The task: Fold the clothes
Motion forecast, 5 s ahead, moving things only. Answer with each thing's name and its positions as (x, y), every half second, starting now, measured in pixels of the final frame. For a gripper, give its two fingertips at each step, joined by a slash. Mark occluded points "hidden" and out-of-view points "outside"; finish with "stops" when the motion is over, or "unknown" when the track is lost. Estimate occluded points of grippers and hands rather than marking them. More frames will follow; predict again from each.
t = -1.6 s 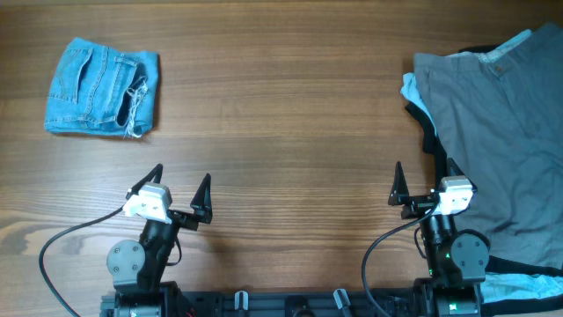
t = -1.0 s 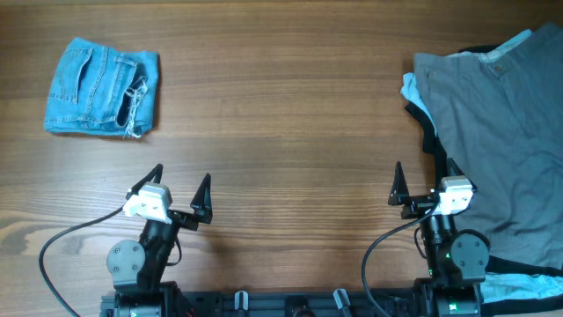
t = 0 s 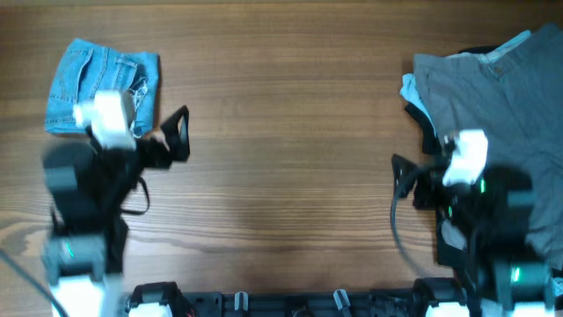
gray shorts: (506, 145) (506, 145) (506, 145) (506, 145) (495, 145) (443, 145) (390, 145) (370, 146) (333, 136) (262, 117) (253, 115)
folded blue denim shorts: (102, 90) (102, 90) (102, 90) (102, 90) (102, 90) (102, 90) (102, 90) (102, 90) (98, 91) (92, 92) (91, 92)
robot's left gripper: (135, 109)/(185, 112) (132, 38)/(180, 32) (146, 62)/(189, 52) (147, 63)/(190, 53) (149, 65)/(191, 55) (119, 55)/(164, 42) (238, 50)/(269, 58) (297, 89)/(316, 98) (186, 87)/(188, 87) (150, 73)/(171, 63) (137, 135)/(169, 123)
robot's right gripper: (395, 154)/(441, 152) (400, 79)/(427, 87) (416, 95)/(441, 102) (415, 78)/(442, 83) (437, 85)/(440, 86) (260, 130)/(277, 112) (371, 63)/(415, 70) (368, 89)/(409, 100) (369, 103)/(409, 114) (353, 125)/(362, 127) (391, 154)/(401, 157)

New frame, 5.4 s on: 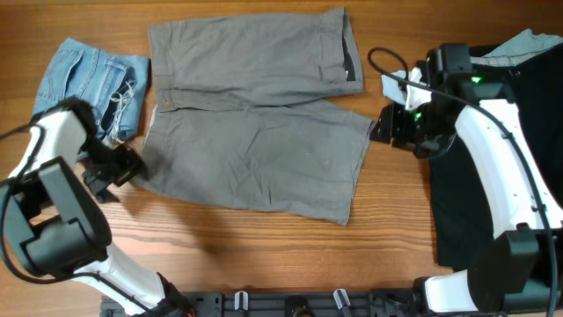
gray shorts: (253, 115) (253, 115) (256, 116) (255, 140) (248, 143) (248, 145) (280, 152) (286, 153) (287, 152) (290, 151) (291, 151)
folded blue denim shorts: (91, 92) (91, 92) (91, 92) (85, 106) stops
robot's left gripper: (122, 199)/(148, 180) (130, 184)/(153, 160) (148, 182)/(148, 182) (102, 184)/(102, 184) (90, 135)/(103, 122) (113, 164)/(141, 142) (121, 161)/(150, 139) (136, 127)/(165, 116) (136, 127)/(165, 116) (134, 128)/(168, 115) (161, 154)/(192, 142)
robot's right gripper: (371, 138)/(392, 145) (325, 206)/(342, 213) (360, 202)/(360, 203) (387, 153)/(387, 154) (336, 86)/(361, 91) (343, 153)/(371, 157) (401, 164)/(427, 173) (372, 100)/(388, 105) (369, 100)/(369, 100) (384, 84)/(416, 97) (358, 174)/(359, 175)

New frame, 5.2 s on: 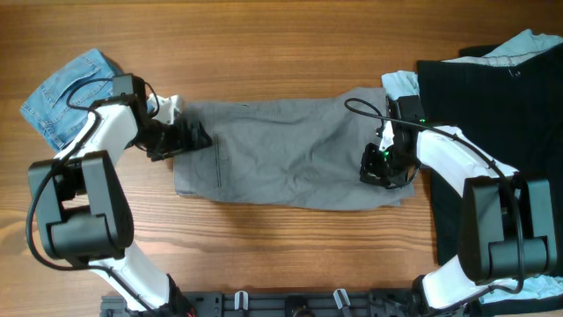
gray shorts: (291, 151) (303, 158) (246, 165) (264, 173) (271, 174) (281, 179) (271, 130) (274, 130) (280, 130) (211, 118) (143, 105)
robot's left gripper: (182, 151)/(211, 144) (216, 164)/(217, 164) (203, 113)/(204, 113) (269, 170)/(288, 171) (217, 115)/(219, 114) (226, 148)/(244, 145) (248, 83)/(252, 82) (207, 137)/(238, 120) (254, 168)/(280, 141) (225, 123)/(226, 123) (57, 129)/(83, 97)
robot's right gripper: (362, 178)/(363, 179) (364, 179)/(364, 179) (368, 154)/(370, 155) (362, 153)/(375, 158) (278, 165)/(278, 165) (310, 165)/(310, 165) (311, 141)/(318, 142) (314, 120)/(319, 120) (318, 129)/(322, 129) (328, 100)/(334, 99) (331, 109)/(338, 108)

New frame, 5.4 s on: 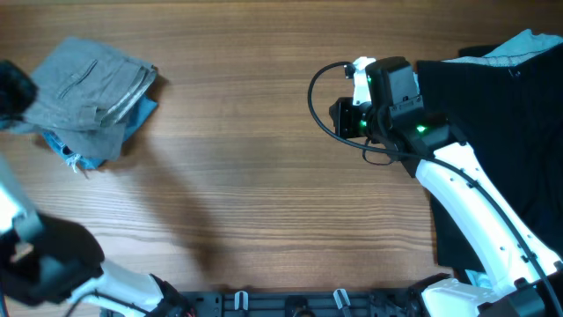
robot's left gripper: (29, 92)/(30, 92) (31, 111)/(61, 87) outside/(57, 114) outside/(58, 114) outside/(58, 114) outside/(58, 113) (59, 106)/(119, 95) (121, 165)/(175, 168) (132, 169)/(180, 167) stops
robot's right gripper: (331, 110)/(338, 110) (353, 98)/(381, 90) (369, 133)/(412, 131) (440, 192)/(501, 184) (390, 164)/(432, 161) stops

